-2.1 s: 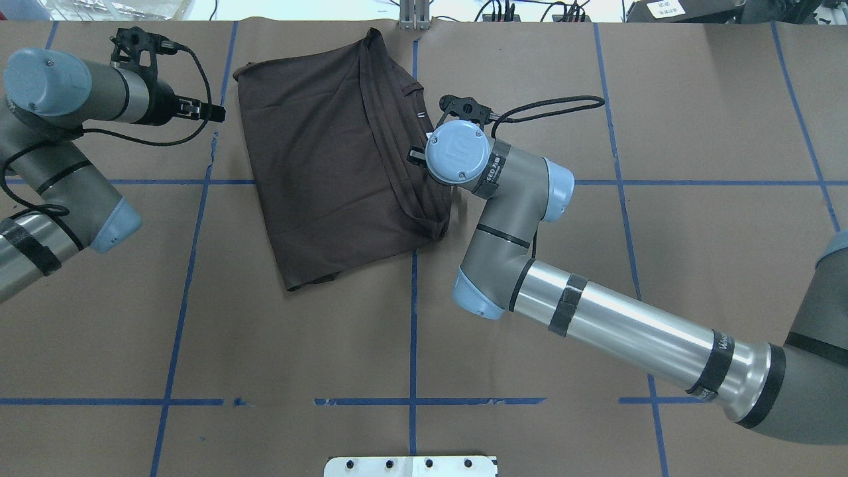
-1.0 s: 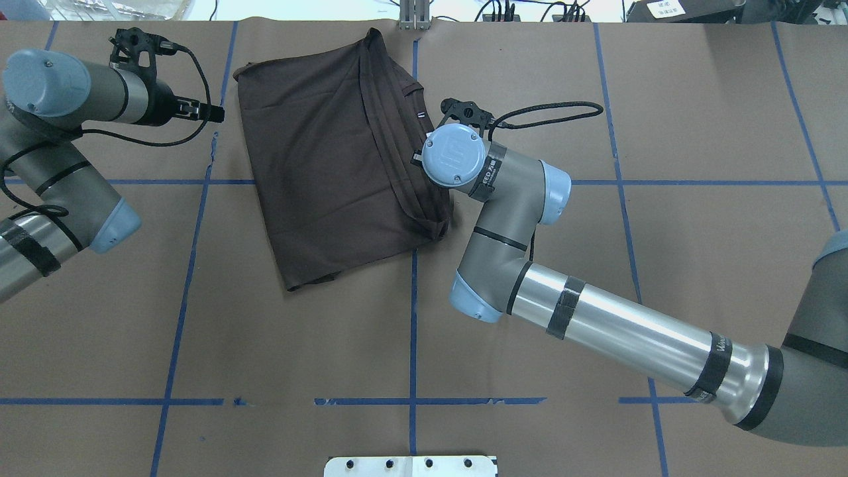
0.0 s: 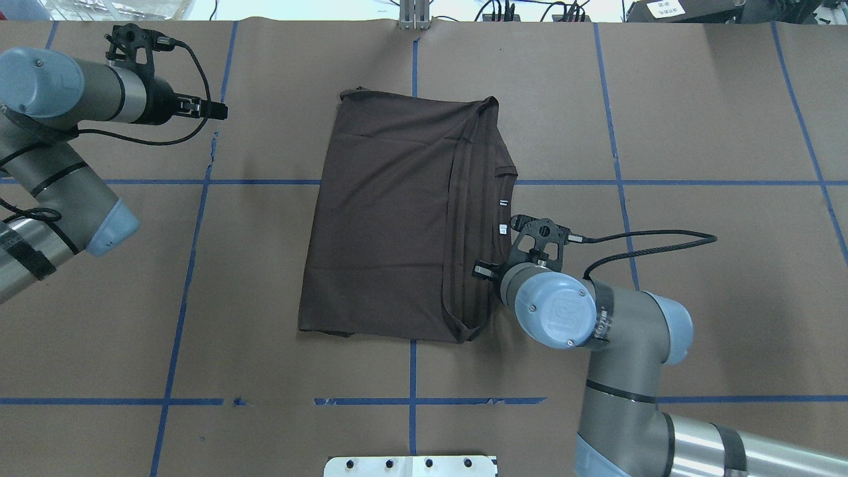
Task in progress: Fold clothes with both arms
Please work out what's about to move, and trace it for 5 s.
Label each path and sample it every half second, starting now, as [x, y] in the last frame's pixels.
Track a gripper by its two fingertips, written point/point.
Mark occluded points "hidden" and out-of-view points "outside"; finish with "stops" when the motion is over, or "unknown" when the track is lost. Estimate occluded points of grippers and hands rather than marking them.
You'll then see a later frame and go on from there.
dark brown shirt: [408, 219] [437, 242] [440, 244] [440, 244] [440, 244] [440, 244] [440, 244] [443, 247] stops
robot's left gripper: [184, 105]/[226, 113] [185, 105]/[228, 112] [189, 107]/[231, 115] [190, 110]/[232, 118] [189, 112]/[231, 119] [185, 115]/[227, 122] [185, 116]/[227, 123] [186, 116]/[228, 122] [187, 116]/[229, 122] [210, 125]/[251, 131] [271, 228]/[309, 224]
robot's right gripper: [502, 270]/[503, 271] [541, 298]/[542, 298] [525, 297]/[550, 300] [485, 335]/[537, 333] [478, 351]/[516, 344] [494, 346]/[495, 346] [497, 339]/[498, 338] [520, 359]/[521, 359] [518, 371]/[532, 372] [500, 346]/[549, 350] [546, 316]/[594, 324]

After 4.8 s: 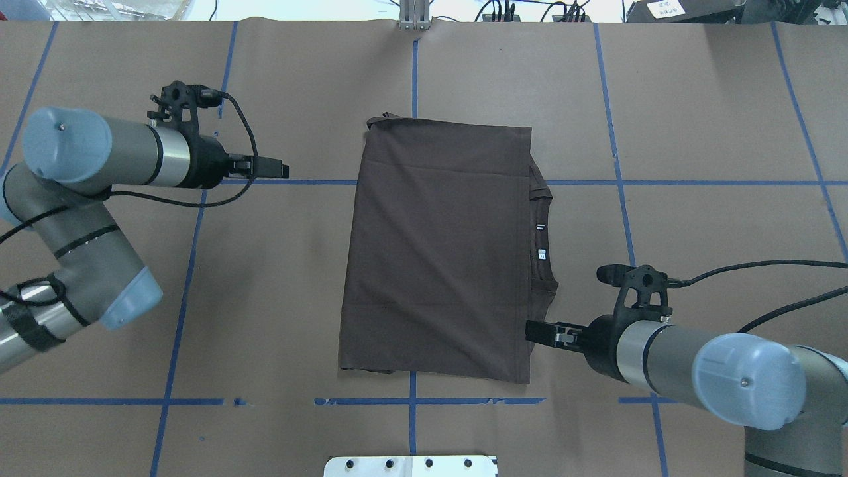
robot's left gripper: [249, 176]/[289, 177] [303, 288]/[331, 279] [327, 344]/[349, 334] [338, 365]/[360, 355] [344, 365]/[362, 357] [345, 362]/[360, 355] [351, 361]/[358, 357] [360, 358]/[361, 358] [365, 357]/[366, 357] stops
robot's right gripper: [528, 328]/[577, 334] [553, 307]/[601, 316] [555, 300]/[603, 311] [556, 299]/[604, 310] [556, 298]/[604, 310] [557, 298]/[604, 309] [557, 297]/[605, 308] [550, 292]/[595, 309] [504, 286]/[542, 309] [500, 303]/[537, 323] [501, 315]/[537, 334]

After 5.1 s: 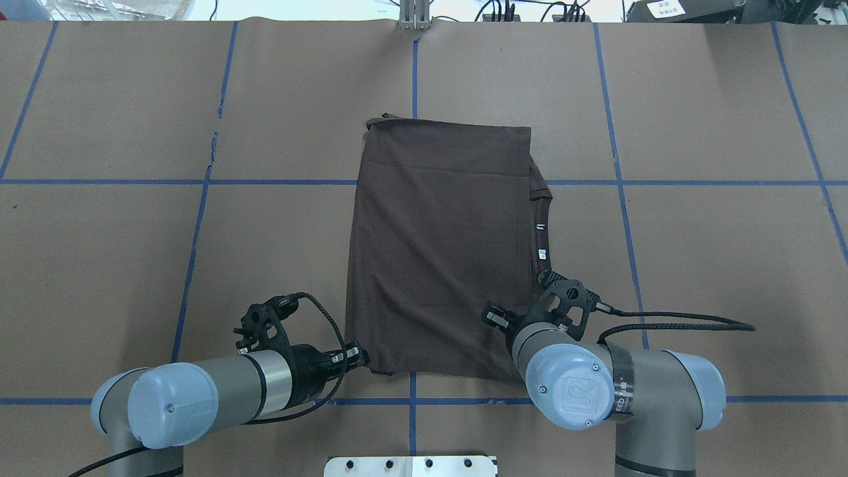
dark brown shirt: [445, 249] [445, 249] [445, 249] [445, 249] [445, 249] [445, 249] [447, 250] [443, 275] [439, 299] [435, 313] [433, 293]
robot's left gripper: [367, 356]/[368, 356] [368, 356]/[369, 356] [367, 356]/[368, 356] [366, 357]/[367, 356] [365, 357]/[366, 356] [365, 357]/[366, 356] [366, 356]/[367, 356] [369, 356]/[370, 356] [349, 372]/[350, 372] [344, 383]/[345, 383] [351, 319]/[352, 319]
robot's right gripper: [501, 316]/[537, 335] [504, 329]/[540, 348] [506, 335]/[539, 352] [507, 336]/[539, 353] [507, 337]/[539, 354] [514, 342]/[527, 349] [518, 344]/[519, 345] [509, 340]/[511, 341] [518, 370]/[520, 371] [527, 375]/[529, 376] [521, 322]/[523, 323]

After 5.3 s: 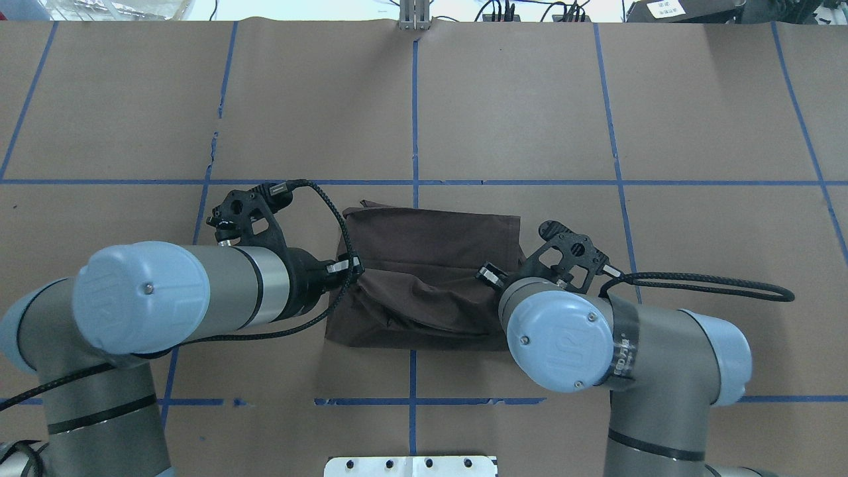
dark brown shirt: [432, 280] [434, 275] [437, 270] [436, 266] stops
robot's left gripper: [351, 275]/[352, 275] [356, 231]/[357, 231] [359, 211]/[360, 211] [362, 201]/[363, 201] [358, 196]/[361, 195] [318, 185]/[357, 182] [302, 185]/[347, 184] stops
robot's right gripper: [512, 289]/[513, 290] [506, 257]/[508, 258] [511, 246]/[512, 247] [510, 243]/[511, 244] [501, 234]/[520, 244] [460, 223]/[507, 239] [439, 255]/[488, 266] [449, 264]/[498, 268] [478, 233]/[525, 232] [506, 171]/[554, 169] [467, 181]/[518, 184]

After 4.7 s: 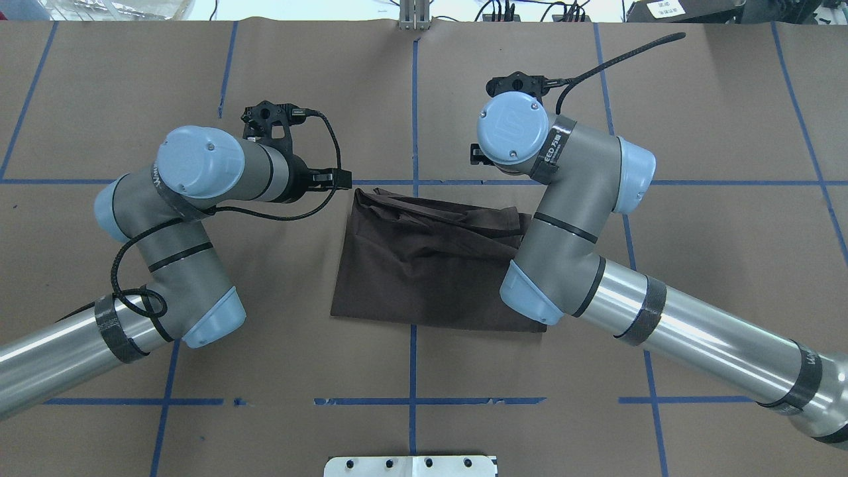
dark brown shirt: [435, 262] [435, 262] [435, 262] [435, 262] [435, 262] [435, 262] [435, 262] [442, 257] [453, 249] stops
robot's left gripper: [301, 185]/[346, 184] [301, 186]/[346, 184] [301, 186]/[346, 184] [300, 186]/[346, 184] [300, 186]/[346, 184] [298, 187]/[343, 185] [294, 188]/[340, 187] [294, 189]/[340, 187] [293, 190]/[339, 188] [293, 190]/[339, 188] [317, 195]/[363, 190]
robot's right gripper: [495, 163]/[545, 162] [463, 200]/[514, 203] [474, 236]/[524, 237] [484, 242]/[518, 243] [491, 247]/[524, 247] [500, 248]/[521, 248] [513, 235]/[513, 235] [525, 205]/[525, 205] [530, 193]/[530, 193] [524, 174]/[540, 176] [508, 150]/[560, 155]

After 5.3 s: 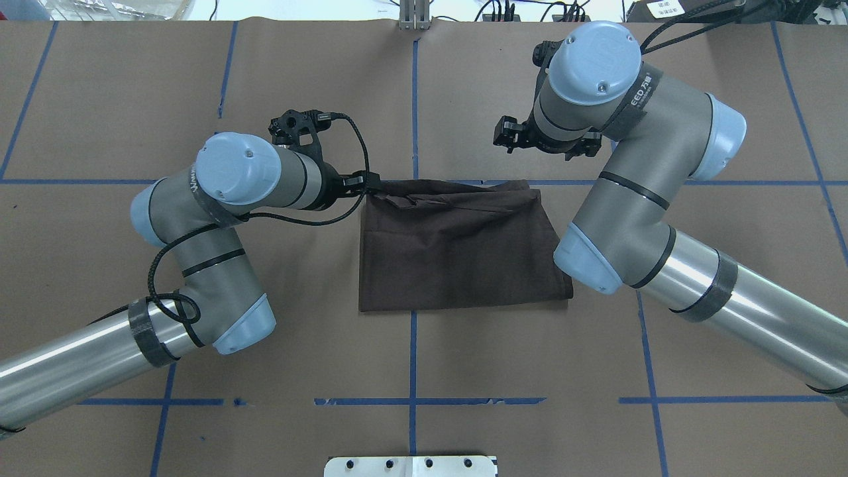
dark brown shirt: [458, 246] [458, 246] [458, 246] [447, 238] [437, 230] [431, 225] stops
robot's left gripper: [339, 197]/[381, 186] [367, 197]/[383, 191] [376, 194]/[376, 194] [349, 168]/[349, 168] [320, 154]/[346, 151] [225, 144]/[273, 153] [93, 149]/[144, 168] outside/[3, 195] outside outside outside
robot's right gripper: [514, 150]/[567, 156] [520, 152]/[573, 158] [521, 154]/[574, 160] [520, 155]/[573, 161] [520, 156]/[572, 162] [585, 161]/[641, 161] [771, 154]/[829, 143] outside outside stops

